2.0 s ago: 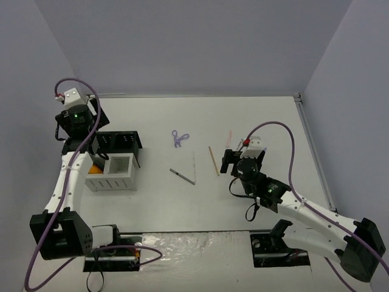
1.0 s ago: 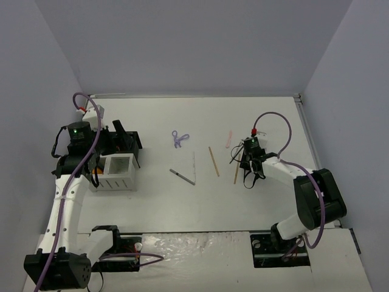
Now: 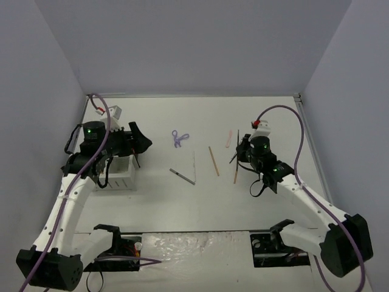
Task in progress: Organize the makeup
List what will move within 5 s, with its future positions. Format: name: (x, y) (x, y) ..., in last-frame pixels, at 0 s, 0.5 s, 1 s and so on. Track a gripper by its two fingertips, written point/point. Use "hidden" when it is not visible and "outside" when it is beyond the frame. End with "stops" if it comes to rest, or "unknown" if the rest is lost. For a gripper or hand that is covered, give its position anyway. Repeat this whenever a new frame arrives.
thin black makeup brush: (238, 148) (208, 153) (197, 155) (194, 154) hidden hidden hidden hidden hidden hidden hidden
robot's left gripper: (132, 145)/(152, 142) (170, 138)/(188, 138) (188, 140)/(200, 140) (198, 138)/(199, 138) (151, 120)/(153, 120) (84, 111)/(86, 110) (82, 124)/(94, 117) (82, 122)/(104, 112) (96, 138)/(118, 130) stops
robot's right gripper: (237, 148)/(238, 148) (200, 148)/(201, 147) (194, 149)/(196, 148) (192, 150)/(196, 147) (199, 149)/(221, 142) (215, 145)/(239, 142) (225, 144)/(248, 145) (232, 144)/(250, 149) (243, 146)/(250, 149) (243, 145)/(248, 148) (243, 144)/(247, 146)

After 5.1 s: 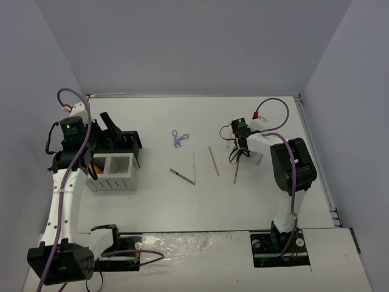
black eyebrow comb brush: (239, 150) (238, 148) (235, 139) (210, 136) (195, 146) (193, 146) (190, 144) (176, 141) (128, 121) hidden hidden
robot's left gripper: (99, 138)/(120, 130) (99, 138)/(120, 130) (106, 137)/(125, 129) (154, 130)/(170, 128) (175, 131)/(191, 130) (183, 128)/(190, 127) (188, 127)/(189, 127) (180, 128)/(181, 128) (105, 109)/(107, 109) (82, 116)/(84, 115) (82, 124)/(92, 119)
robot's right gripper: (243, 143)/(247, 146) (244, 144)/(245, 144) (241, 133)/(242, 134) (207, 126)/(209, 125) (189, 140)/(190, 139) (188, 138)/(189, 137) (187, 138)/(188, 136) (181, 143)/(197, 130) (192, 150)/(211, 139) (198, 155)/(216, 144) (200, 158)/(218, 148)

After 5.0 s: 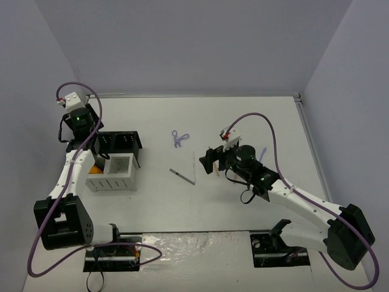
gray makeup pen: (182, 176) (182, 176) (182, 176) (180, 173) (176, 165) (178, 162) (177, 159) (157, 155) (105, 145) hidden (119, 166)
robot's left gripper: (82, 124)/(92, 119) (79, 120)/(103, 109) (120, 147)/(141, 142) (125, 150)/(145, 145) (139, 150)/(157, 145) (163, 150)/(180, 147) (175, 147)/(177, 147) (149, 141)/(151, 140) (99, 139)/(101, 137) (101, 157)/(114, 148) (98, 143)/(121, 132)
robot's right gripper: (200, 159)/(218, 148) (190, 173)/(202, 163) (181, 181)/(188, 173) (183, 180)/(185, 179) (178, 169)/(179, 167) (175, 161)/(177, 159) (177, 162)/(179, 160) (175, 166)/(194, 152) (191, 163)/(212, 152) (196, 164)/(217, 155) (186, 166)/(203, 160)

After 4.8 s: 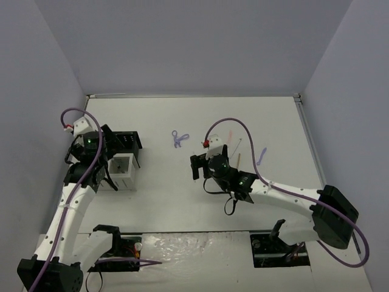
white makeup pencil: (194, 167) hidden hidden (197, 160) (191, 159) (184, 158) (132, 148) (121, 160) (118, 165) (116, 165) hidden
gold makeup pencil: hidden (214, 161) hidden hidden hidden hidden (214, 161) (214, 161) (214, 161) (214, 161) (200, 158)
robot's left gripper: (94, 154)/(115, 141) (112, 144)/(134, 137) (126, 147)/(146, 142) (157, 149)/(176, 146) (179, 146)/(191, 144) (187, 144)/(188, 144) (125, 130)/(127, 129) (107, 148)/(111, 146) (96, 151)/(119, 140) (113, 145)/(135, 140) (130, 144)/(150, 140)
robot's right gripper: (191, 165)/(211, 157) (186, 169)/(198, 165) (195, 167)/(196, 167) (193, 162)/(194, 161) (185, 160)/(187, 159) (182, 161)/(190, 155) (191, 162)/(212, 152) (204, 157)/(226, 151) (209, 161)/(229, 158) (211, 166)/(222, 164) (210, 165)/(212, 165)

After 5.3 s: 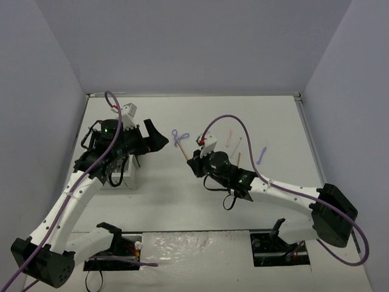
gold makeup pencil: (185, 155) (180, 161) (178, 160) (155, 160) (115, 160) (128, 161) (128, 161) hidden hidden hidden hidden
gold makeup pencil: (237, 169) (237, 169) (237, 169) (237, 169) (237, 169) (237, 169) (237, 169) (229, 164) (217, 162) (192, 163) (189, 161)
robot's left gripper: (149, 144)/(168, 140) (167, 144)/(183, 141) (180, 143)/(181, 143) (138, 136)/(140, 136) (107, 143)/(109, 142) (97, 151)/(116, 143) (110, 143)/(132, 136) (125, 144)/(145, 138) (158, 146)/(178, 144) (182, 147)/(199, 146) (190, 144)/(191, 144)
robot's right gripper: (188, 161)/(189, 161) (178, 159)/(180, 158) (178, 159)/(181, 157) (188, 159)/(210, 150) (221, 150)/(245, 149) (225, 157)/(248, 160) (230, 170)/(246, 173) (237, 170)/(238, 170) (213, 160)/(214, 159) (191, 163)/(192, 162) (188, 163)/(190, 161)

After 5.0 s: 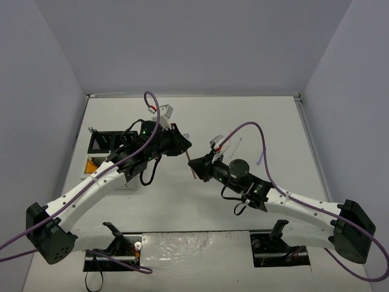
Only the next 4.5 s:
gold makeup pencil: (190, 161) (162, 159) (116, 154) (114, 162) (115, 166) (115, 166) (115, 166) hidden hidden hidden
small white makeup brush: (236, 148) (236, 148) hidden hidden hidden hidden hidden (196, 142) (186, 147) (179, 150)
robot's left gripper: (190, 144)/(191, 144) (152, 135)/(153, 135) (106, 139)/(108, 138) (97, 146)/(118, 140) (97, 149)/(122, 142) (105, 151)/(129, 146) (125, 149)/(145, 143) (155, 139)/(173, 136) (172, 141)/(185, 139) (180, 139)/(182, 139)
robot's right gripper: (188, 163)/(190, 161) (187, 161)/(207, 150) (204, 155)/(227, 148) (221, 152)/(243, 153) (227, 150)/(245, 154) (233, 151)/(240, 153) (240, 154)/(242, 154) (198, 151)/(200, 150) (183, 157)/(184, 156) (178, 160)/(186, 151)

